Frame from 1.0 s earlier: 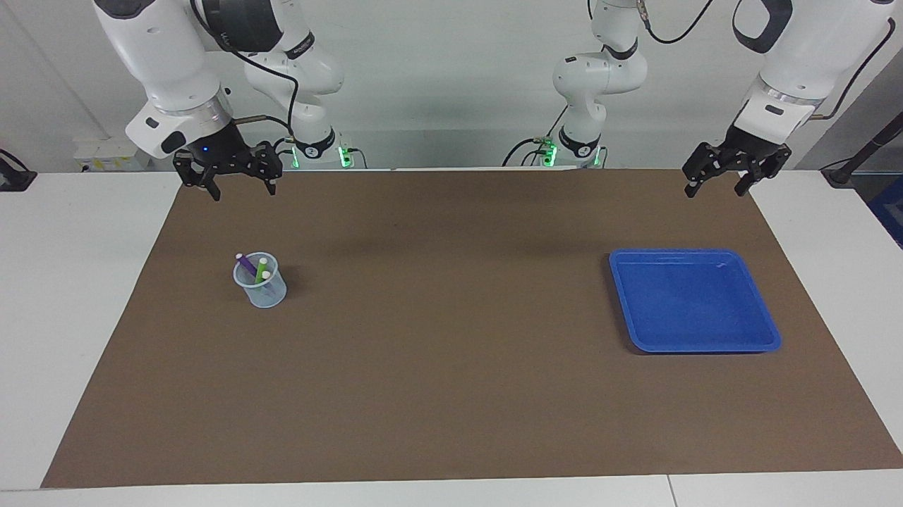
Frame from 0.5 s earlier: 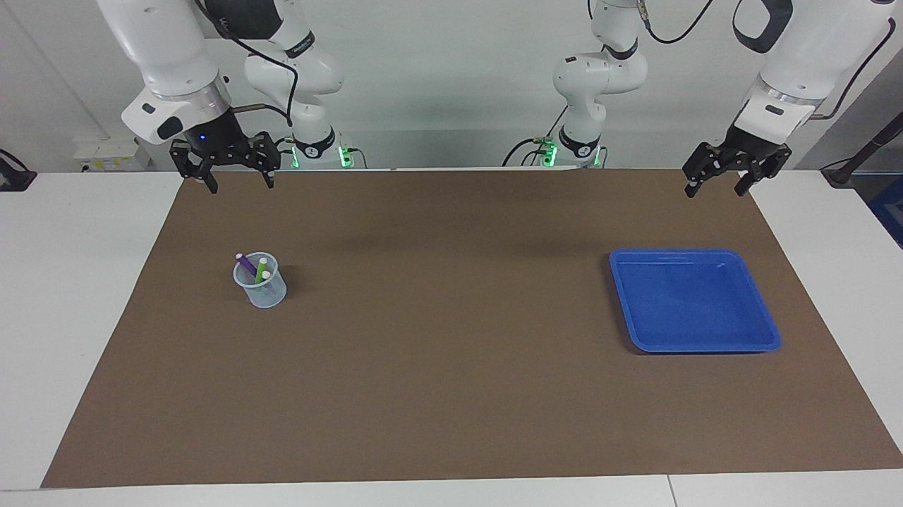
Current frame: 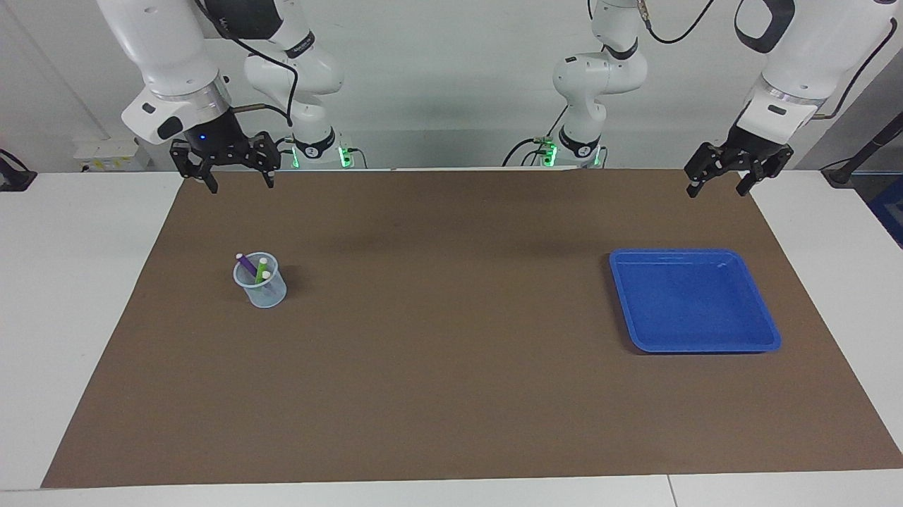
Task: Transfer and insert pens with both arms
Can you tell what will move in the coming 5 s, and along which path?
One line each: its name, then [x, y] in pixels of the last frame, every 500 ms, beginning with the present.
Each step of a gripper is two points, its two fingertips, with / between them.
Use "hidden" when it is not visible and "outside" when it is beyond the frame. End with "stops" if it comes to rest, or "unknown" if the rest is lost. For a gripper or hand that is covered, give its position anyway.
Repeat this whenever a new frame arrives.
robot's right gripper: [217, 189]/[269, 184] [217, 189]/[269, 184] [217, 189]/[269, 184] [217, 189]/[269, 184] [217, 189]/[269, 184] [217, 189]/[269, 184] [217, 189]/[269, 184] [214, 186]/[266, 181] [190, 187]/[241, 185] [196, 181]/[247, 179] [201, 187]/[252, 184]

